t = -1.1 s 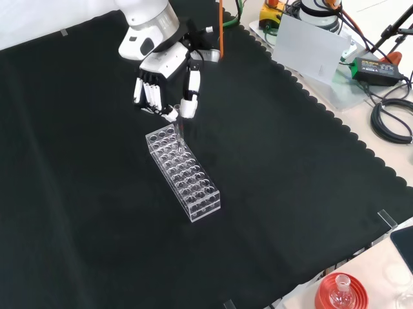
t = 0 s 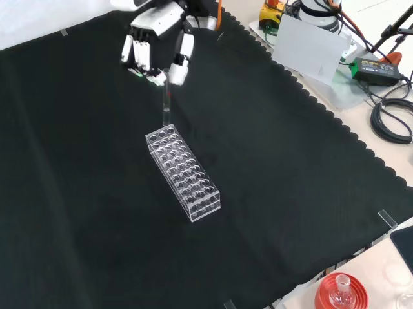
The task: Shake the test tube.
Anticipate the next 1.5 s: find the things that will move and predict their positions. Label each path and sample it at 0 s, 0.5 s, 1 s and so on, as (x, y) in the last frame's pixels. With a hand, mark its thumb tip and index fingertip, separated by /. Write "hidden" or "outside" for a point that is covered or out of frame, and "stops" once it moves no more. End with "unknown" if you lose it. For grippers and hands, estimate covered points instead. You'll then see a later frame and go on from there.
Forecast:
clear glass test tube: (166, 98) (170, 98) (185, 104) (184, 98)
white five-fingered robot hand: (174, 82)/(163, 82) (178, 80)/(166, 80) (194, 84)/(183, 85) (193, 79)/(182, 79)

